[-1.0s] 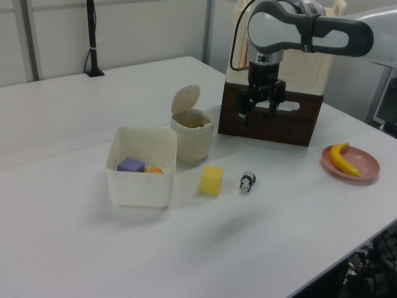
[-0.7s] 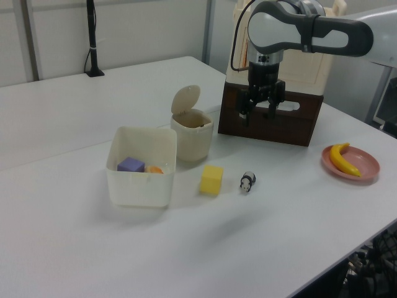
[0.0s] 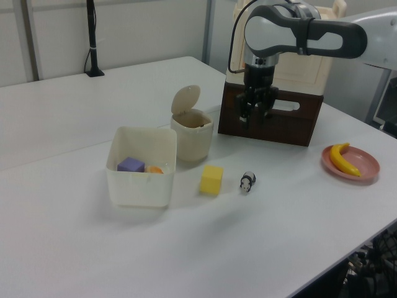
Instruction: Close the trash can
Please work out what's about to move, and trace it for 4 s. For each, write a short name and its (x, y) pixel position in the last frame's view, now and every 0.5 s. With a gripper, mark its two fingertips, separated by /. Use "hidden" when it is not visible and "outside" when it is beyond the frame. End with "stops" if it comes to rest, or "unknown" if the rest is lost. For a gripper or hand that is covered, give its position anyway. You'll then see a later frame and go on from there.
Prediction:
beige trash can lid: (185, 100) (185, 100) (185, 100) (185, 100) (185, 100) (189, 106) (191, 115) (192, 118) (193, 119)
gripper: (261, 123)/(246, 128) (235, 111)/(235, 111) (214, 89)/(214, 89) (195, 73)/(194, 73) (184, 78)/(184, 78) (190, 99)/(190, 99) (195, 118)/(195, 118) (196, 120)/(196, 120) (234, 114)/(220, 119)

